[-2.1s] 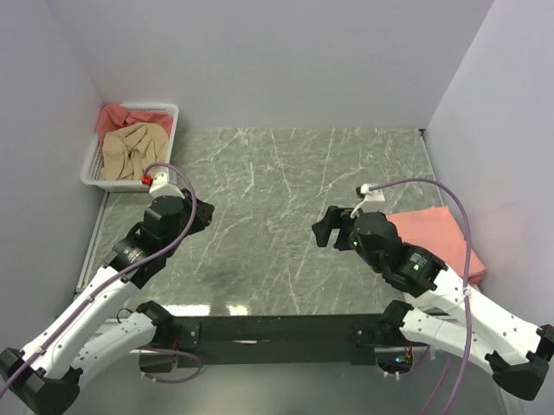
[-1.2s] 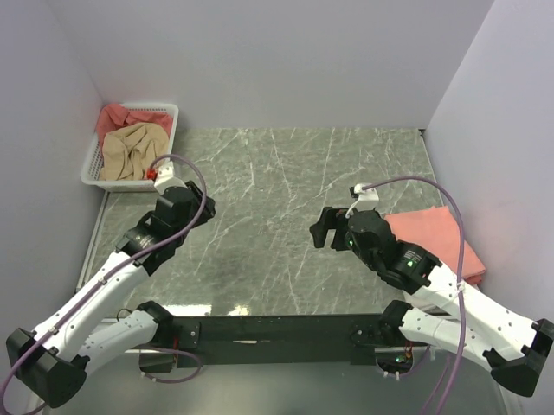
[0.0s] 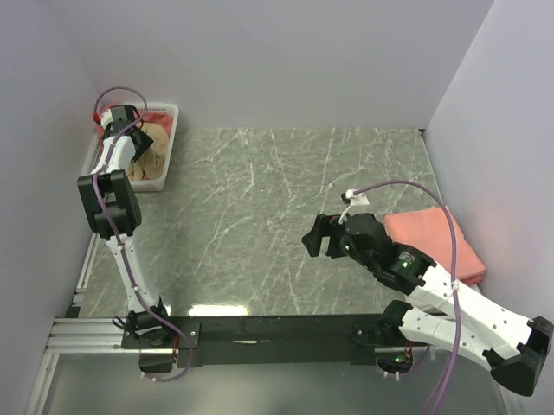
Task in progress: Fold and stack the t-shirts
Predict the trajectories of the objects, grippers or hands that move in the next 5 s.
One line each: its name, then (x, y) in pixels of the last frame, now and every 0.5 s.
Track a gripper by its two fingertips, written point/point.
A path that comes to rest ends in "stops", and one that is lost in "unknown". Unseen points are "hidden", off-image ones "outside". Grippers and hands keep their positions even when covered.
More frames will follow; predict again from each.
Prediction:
tan t-shirt: (134, 151) (136, 151) (127, 138) (162, 128) (192, 149) (229, 180) (254, 201) (251, 201) (251, 201) (252, 201) (262, 203)
robot's left gripper: (137, 157)/(147, 147) (143, 144)/(143, 144) (122, 82)/(122, 82) (151, 36)/(151, 36) (175, 34)/(175, 34) (299, 126)/(301, 126) (281, 149)/(293, 145) (181, 176)/(192, 167) (173, 190)/(184, 180) (182, 200)/(192, 192) (197, 223)/(205, 214)
robot's right gripper: (303, 238)/(328, 235) (303, 242)/(327, 239) (303, 241)/(328, 238) (303, 230)/(330, 228) (306, 226)/(333, 224) (307, 224)/(334, 224) (292, 233)/(315, 234) (246, 223)/(265, 226) (245, 234)/(256, 237) (262, 236)/(262, 236) (328, 188)/(328, 188)

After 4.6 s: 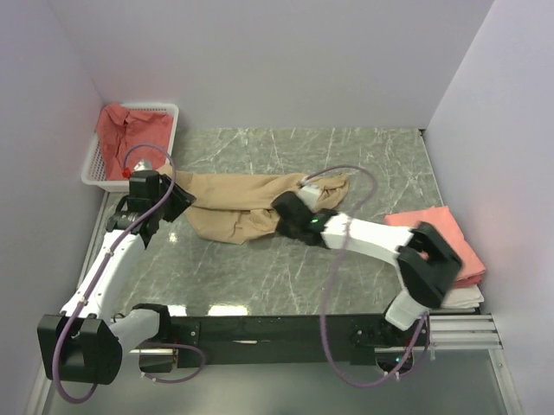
tan t-shirt: (253, 201) (266, 204) (271, 206) (276, 208) (279, 208) (280, 213) (281, 221) (281, 221) (282, 221) (278, 216) (284, 205)
robot's left gripper: (186, 205)/(194, 197) (202, 230)/(211, 221) (195, 230)/(203, 221) (188, 231)/(195, 222) (199, 227)/(199, 227) (183, 213)/(183, 213) (179, 251)/(189, 240) (189, 267)/(198, 255) (193, 258)/(198, 251) (193, 247)/(193, 247) (150, 163)/(150, 163)
robot's right gripper: (281, 226)/(281, 226) (335, 186)/(335, 186) (356, 180)/(356, 180) (365, 170)/(365, 170) (363, 169)/(363, 169) (375, 175)/(375, 175) (365, 214)/(365, 214) (361, 213)/(361, 213) (360, 213)/(360, 213) (362, 210)/(362, 210) (400, 169)/(400, 169)

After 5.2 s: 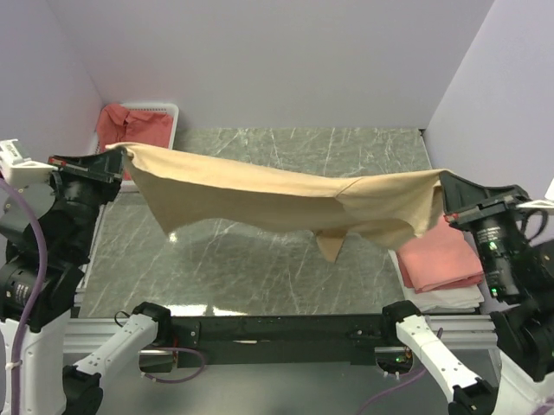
tan t-shirt: (290, 199) (287, 206) (275, 92) (271, 128) (272, 176) (272, 181) (273, 192) (274, 193) (276, 185) (274, 179) (274, 177)
robot's left gripper: (122, 146)/(122, 146) (160, 99)/(160, 99) (137, 34)/(137, 34) (160, 125)/(160, 125) (175, 195)/(175, 195) (169, 216)/(169, 216) (169, 231)/(169, 231) (175, 226)/(175, 226) (175, 203)/(175, 203) (177, 196)/(177, 196) (178, 193)/(178, 193)
robot's right gripper: (441, 166)/(441, 166) (388, 107)/(388, 107) (385, 29)/(385, 29) (358, 133)/(358, 133) (347, 221)/(347, 221) (353, 234)/(353, 234) (359, 243)/(359, 243) (355, 232)/(355, 232) (351, 209)/(351, 209) (352, 192)/(352, 192) (352, 188)/(352, 188)

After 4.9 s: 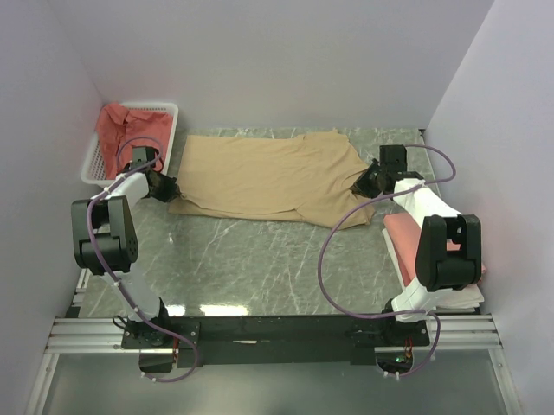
robot's left gripper: (178, 194)/(178, 194) (178, 193)/(178, 193) (177, 193)/(177, 193) (176, 186)/(177, 186) (179, 186)/(179, 186) (177, 186)/(182, 175) (177, 194)/(180, 188) (177, 192)/(180, 186) (177, 185)/(181, 179) (177, 178)/(180, 172) (179, 178)/(182, 173)
robot's right gripper: (352, 188)/(352, 188) (352, 186)/(352, 186) (356, 185)/(356, 185) (356, 184)/(356, 184) (355, 187)/(355, 187) (351, 176)/(360, 187) (346, 209)/(357, 219) (338, 214)/(349, 224) (336, 214)/(340, 219) (337, 209)/(337, 209) (330, 216)/(338, 226)

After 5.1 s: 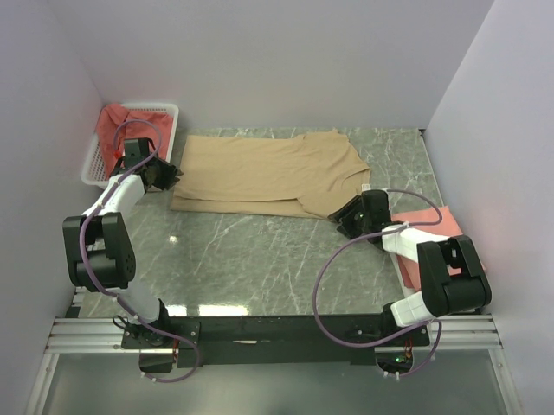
robot's right gripper: (329, 216)/(337, 227) (329, 214)/(333, 220) (332, 204)/(332, 204) (328, 179)/(328, 179) (328, 168)/(328, 168) (324, 163)/(328, 169) (329, 166)/(333, 169) (303, 194)/(306, 195) (307, 180)/(310, 181) (303, 171)/(309, 173) (315, 187)/(315, 187)

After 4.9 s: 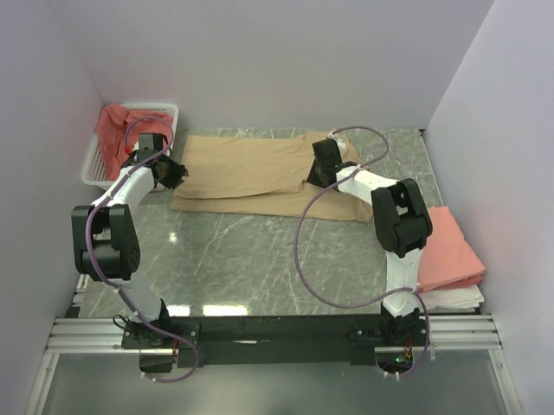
robot's left gripper: (183, 180)/(187, 175) (184, 180)/(187, 175) (183, 174)/(187, 168) (184, 176)/(187, 171) (187, 187)/(191, 182) (188, 187)/(191, 182) (188, 187)/(191, 182) (188, 186)/(191, 181) (188, 186)/(192, 181) (192, 186)/(196, 181) (185, 196)/(188, 192)
robot's right gripper: (311, 180)/(314, 181) (312, 185)/(313, 186) (307, 179)/(309, 179) (297, 174)/(304, 177) (271, 194)/(277, 195) (263, 193)/(269, 194) (261, 194)/(269, 197) (260, 196)/(269, 199) (256, 186)/(264, 190) (258, 181)/(265, 186) (270, 179)/(279, 185)

